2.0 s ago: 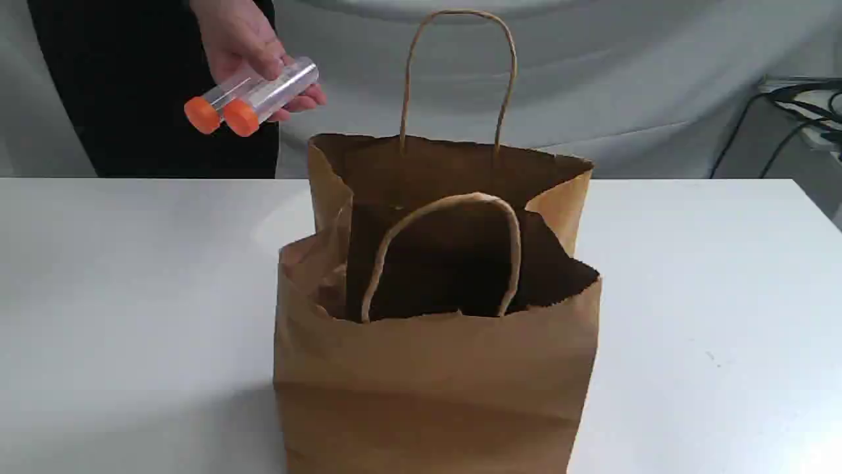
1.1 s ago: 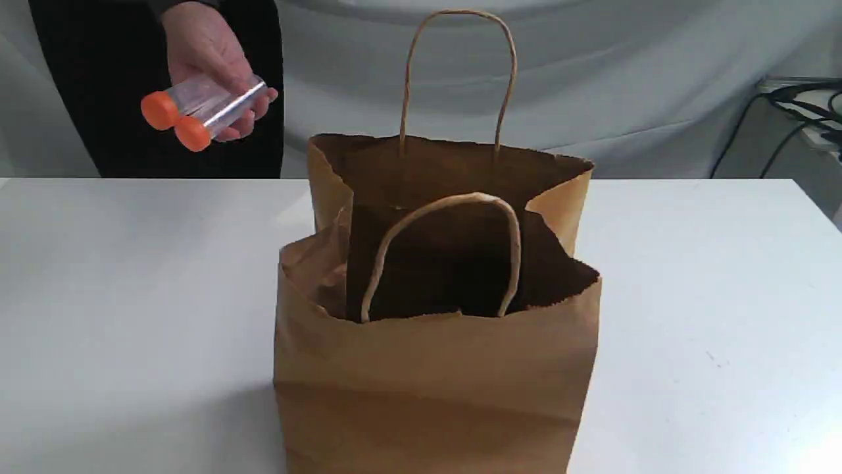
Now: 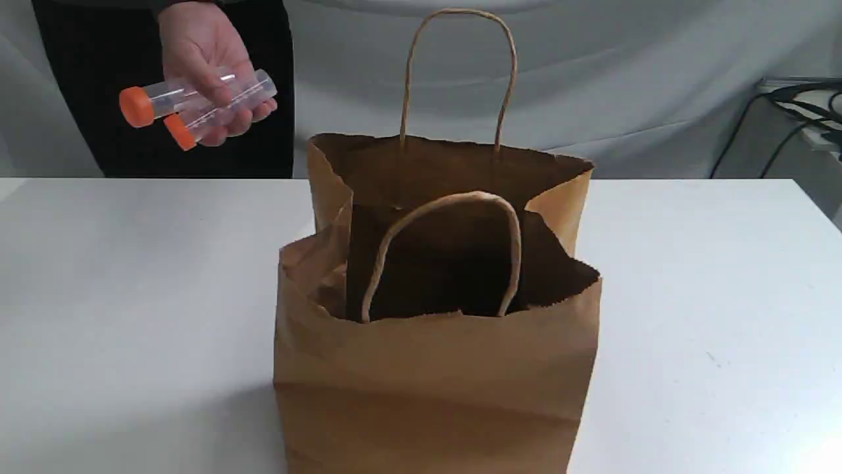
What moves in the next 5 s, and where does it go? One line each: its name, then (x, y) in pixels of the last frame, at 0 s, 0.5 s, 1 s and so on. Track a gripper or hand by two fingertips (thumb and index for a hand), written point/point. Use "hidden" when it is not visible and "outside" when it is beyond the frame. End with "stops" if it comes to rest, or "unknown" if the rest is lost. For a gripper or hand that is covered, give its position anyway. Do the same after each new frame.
clear tube with orange cap: (176, 96) (162, 111) (172, 110) (177, 114) (175, 116) (182, 113) (179, 100) (175, 99) (183, 101) (201, 88) (211, 83)
clear tube with orange cap: (221, 109) (203, 124) (214, 126) (219, 129) (218, 132) (224, 129) (221, 117) (218, 116) (225, 118) (246, 107) (256, 101)
left gripper: outside outside outside outside outside outside outside (245, 39)/(234, 65) (368, 145)/(347, 159) (372, 132)/(353, 144) (377, 147)/(353, 155)
right gripper: outside outside (681, 172)/(673, 225) (543, 203)/(515, 276) (488, 215)/(472, 250) (485, 229)/(479, 248) stops
hand on the right: (224, 100)/(275, 105) (207, 109)/(264, 129) (210, 113)/(274, 130) (216, 117)/(279, 133) (216, 120)/(279, 136) (221, 113)/(282, 133) (218, 100)/(279, 122) (221, 103)/(275, 125) (230, 105)/(280, 136) (247, 92)/(303, 124) (256, 87)/(309, 119)

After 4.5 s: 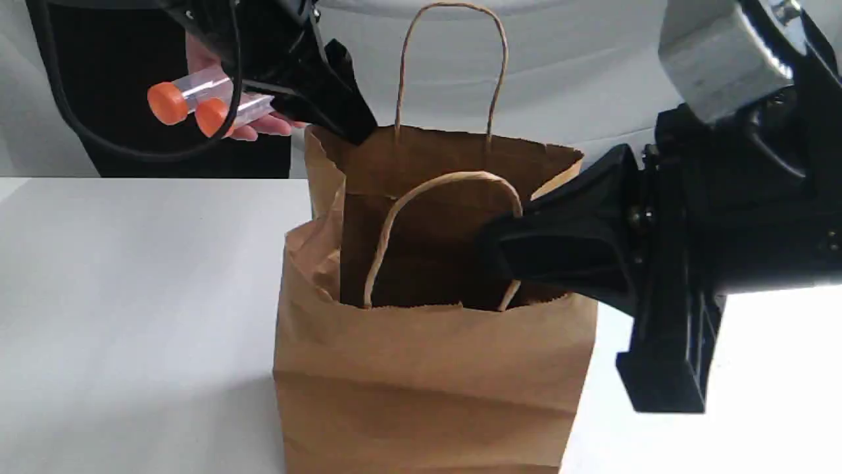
brown paper bag: (434, 321) (434, 322) (434, 324) (440, 319) (476, 242) (484, 242) (480, 246) (463, 242) (442, 242) (426, 248) (444, 273)
clear tube with orange cap: (201, 88) (211, 83) (220, 77) (227, 72) (300, 47) hidden hidden hidden hidden hidden hidden
clear tube with orange cap: (246, 107) (256, 101) (266, 96) (274, 88) (314, 58) hidden hidden hidden hidden hidden hidden
left gripper: (372, 132)/(353, 144) (377, 147)/(353, 155) (382, 162)/(353, 166) (386, 159)/(355, 162) (329, 112)/(303, 118) (317, 96)/(284, 125) (316, 96)/(282, 129) (315, 109)/(282, 124) (311, 102)/(282, 113) (311, 97)/(285, 107) (331, 126)/(306, 133)
right gripper: (487, 229)/(480, 248) (486, 229)/(480, 248) (486, 229)/(479, 248) (484, 225)/(477, 243) (518, 0)/(513, 5) outside outside (488, 0)/(483, 0) (515, 92)/(511, 102) (546, 195)/(542, 216) (555, 221)/(552, 243)
hand on the right: (247, 92)/(303, 124) (256, 87)/(309, 119) (264, 83)/(315, 114) (271, 75)/(321, 105) (311, 57)/(354, 63) outside outside (283, 36)/(299, 36) (290, 48)/(312, 51) (278, 65)/(305, 74) (163, 95)/(179, 107)
hand on the left: outside outside outside outside outside outside outside (75, 101)/(76, 120) (42, 79)/(49, 93) (5, 55)/(18, 65) outside

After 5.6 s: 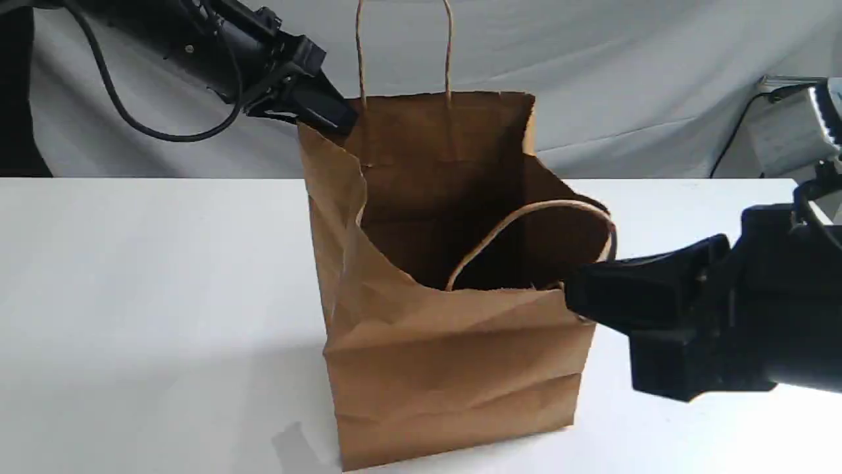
left gripper: (353, 124)/(326, 132) (361, 110)/(326, 121) (344, 78)/(300, 88) (295, 72)/(261, 81) (255, 116)/(241, 129) (254, 169)/(239, 182) (171, 140)/(159, 164) (37, 184)/(37, 216) outside outside outside
right gripper: (571, 274)/(567, 296) (571, 273)/(567, 295) (571, 268)/(568, 290) (574, 259)/(571, 280) (577, 245)/(573, 266) (571, 228)/(567, 249) (824, 61)/(816, 90) outside outside outside outside

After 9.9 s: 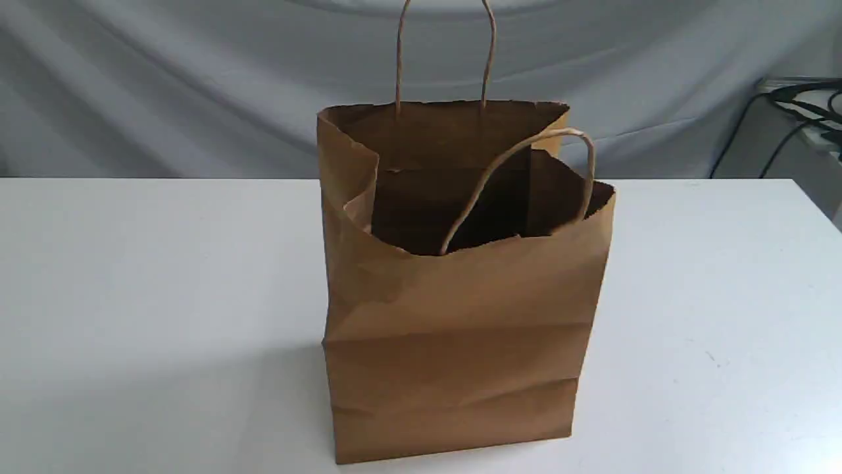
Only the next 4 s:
hand on the left: outside outside outside outside outside (47, 33)/(58, 47) (25, 54)/(26, 81) outside outside

